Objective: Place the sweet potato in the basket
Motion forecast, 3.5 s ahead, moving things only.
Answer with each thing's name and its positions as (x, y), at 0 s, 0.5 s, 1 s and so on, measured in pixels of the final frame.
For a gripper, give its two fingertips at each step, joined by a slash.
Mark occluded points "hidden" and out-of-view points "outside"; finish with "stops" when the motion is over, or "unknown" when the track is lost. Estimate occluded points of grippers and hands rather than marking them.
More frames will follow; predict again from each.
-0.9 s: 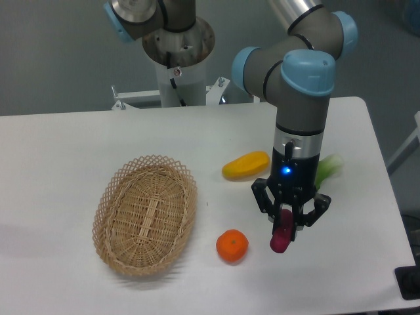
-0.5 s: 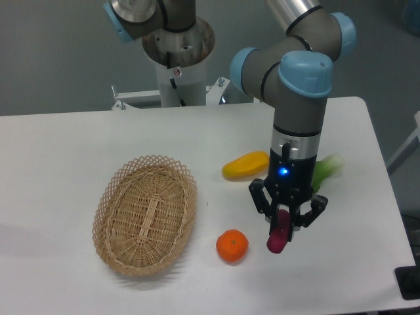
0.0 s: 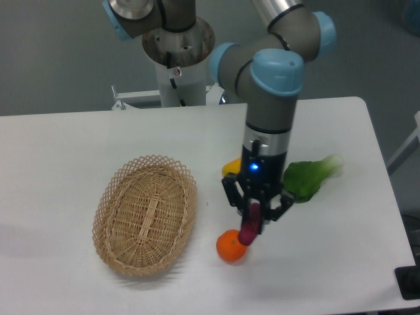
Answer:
purple sweet potato: (250, 224) (201, 215) (169, 210) (153, 209) (144, 210) (143, 211) stops
gripper: (263, 233)/(252, 229) (210, 220)/(200, 216) (172, 219)/(164, 214) (150, 214)/(144, 207) (155, 225)/(134, 200) (185, 241)/(154, 221) (276, 228)/(237, 212) (334, 194)/(298, 173)

